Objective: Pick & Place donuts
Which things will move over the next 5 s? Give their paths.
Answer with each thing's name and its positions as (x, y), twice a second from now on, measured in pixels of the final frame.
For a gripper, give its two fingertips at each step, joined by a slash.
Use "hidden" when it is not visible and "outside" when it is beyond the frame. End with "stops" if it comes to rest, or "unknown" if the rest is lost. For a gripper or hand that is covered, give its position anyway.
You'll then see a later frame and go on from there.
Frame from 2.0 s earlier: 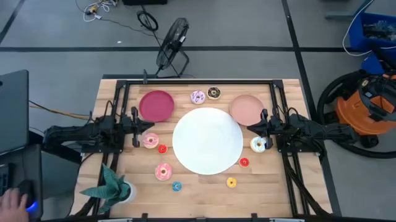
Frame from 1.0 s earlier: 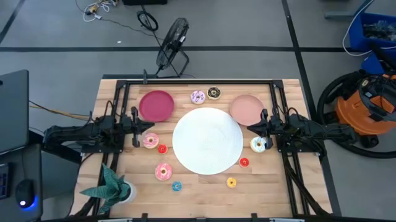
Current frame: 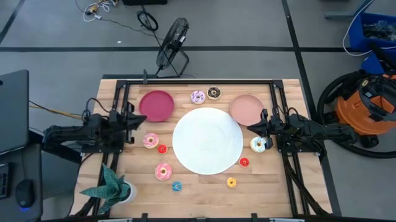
pink sprinkled donut: (150, 141) (150, 141) (150, 141) (151, 141) (153, 140) (159, 121) (159, 98) (157, 95) stops
robot's left gripper: (146, 117)/(146, 117) (160, 114)/(161, 117) (146, 129)/(153, 135) (145, 135)/(152, 139) (146, 138)/(150, 140) (159, 117)/(160, 118) (156, 94)/(157, 94) (155, 92)/(156, 92) (149, 91)/(156, 94) (168, 90)/(174, 94) (187, 100)/(190, 106)

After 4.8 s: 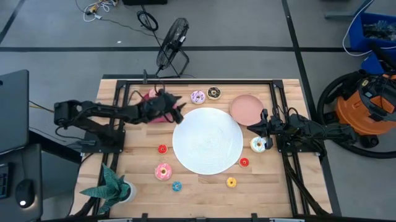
robot's left gripper: (183, 98)/(187, 103) (194, 107)/(197, 113) (198, 111)/(201, 118) (198, 110)/(201, 116) (198, 110)/(200, 117) (198, 114)/(200, 121) (196, 117)/(198, 124) stops
robot's right gripper: (248, 128)/(247, 127) (248, 127)/(248, 126) (246, 138)/(245, 136) (244, 156)/(243, 149) (245, 164)/(244, 156) (243, 160)/(243, 157) (239, 125)/(239, 125) (243, 102)/(243, 101) (242, 99)/(244, 98) (246, 96)/(253, 89) (242, 103)/(247, 97)

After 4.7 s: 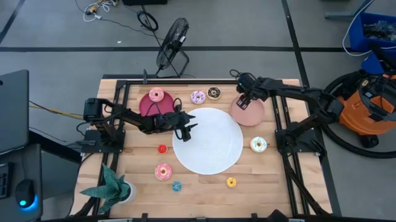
small red donut: hidden hidden hidden (239, 101) (238, 100) hidden (246, 120) (246, 120) (246, 120) hidden (233, 109)
robot's left gripper: (195, 117)/(198, 124) (196, 118)/(198, 125) (206, 114)/(207, 121) (228, 107)/(228, 107) (235, 105)/(235, 105) (234, 102)/(234, 102) (233, 105)/(233, 105) (228, 110)/(228, 110) stops
robot's right gripper: (244, 98)/(250, 91) (242, 103)/(247, 95) (239, 100)/(244, 92) (238, 101)/(241, 95) (237, 102)/(240, 97) (237, 101)/(239, 97) (241, 103)/(244, 99) (243, 113)/(246, 109) (244, 118)/(247, 114) (245, 115)/(245, 114) (229, 104)/(229, 104)

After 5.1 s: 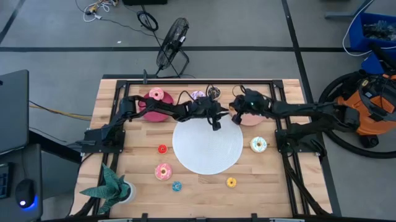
light pink plate: (247, 110) (247, 110) (247, 110) (247, 110) (247, 110) (247, 110) (246, 110) (243, 110) stops
robot's left gripper: (228, 109)/(228, 112) (226, 99)/(229, 106) (228, 106)/(228, 107) (229, 108)/(229, 109) (229, 109)/(229, 110) (224, 101)/(226, 107) (226, 109)/(227, 116) stops
robot's right gripper: (229, 104)/(229, 104) (229, 103)/(229, 103) (228, 105)/(229, 104) (235, 111)/(237, 105) (233, 111)/(233, 110) (253, 96)/(253, 96) (246, 99)/(246, 99) (244, 99)/(244, 99) (238, 104)/(240, 102) (236, 106)/(238, 101) (245, 122)/(246, 120)

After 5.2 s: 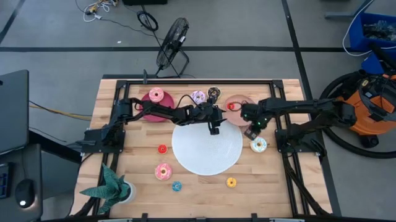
white sprinkled donut: (259, 144) (259, 144) (253, 140) (231, 124) (226, 120) (224, 119) (222, 118) (218, 116) hidden hidden hidden
robot's left gripper: (226, 112)/(226, 119) (226, 113)/(227, 120) (224, 113)/(225, 120) (216, 115)/(218, 121) (219, 118)/(221, 124) (218, 115)/(220, 121) (221, 116)/(221, 118) (212, 116)/(212, 116) (166, 103)/(166, 104) (147, 103)/(147, 103) (143, 104)/(145, 105)
robot's right gripper: (254, 132)/(257, 129) (258, 141)/(262, 135) (255, 136)/(255, 136) (231, 120)/(231, 120) (228, 118)/(228, 117) (228, 118)/(228, 118) (228, 117)/(228, 117) (227, 120)/(230, 115) (225, 119)/(230, 111) stops

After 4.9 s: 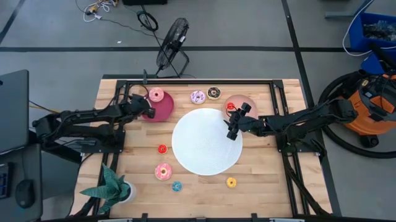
small red donut: (162, 149) (162, 149) (162, 149) (162, 149) (162, 149) (162, 149) (163, 148) (186, 134) (197, 128) (205, 127) (212, 124)
robot's left gripper: (144, 104)/(144, 105) (138, 103)/(145, 106) (138, 99)/(144, 101) (169, 121)/(171, 125) (160, 138)/(164, 143) (159, 144)/(162, 148) (164, 145)/(164, 145) (187, 130)/(187, 130) (197, 125)/(197, 125) (202, 126)/(202, 126) (197, 126)/(199, 132)
robot's right gripper: (224, 120)/(228, 112) (224, 120)/(228, 112) (225, 121)/(228, 113) (223, 133)/(224, 124) (222, 133)/(223, 124) (223, 133)/(223, 124) (223, 133)/(223, 124) (211, 138)/(211, 129) (204, 132)/(205, 123) (204, 128)/(204, 125) (224, 110)/(224, 110)

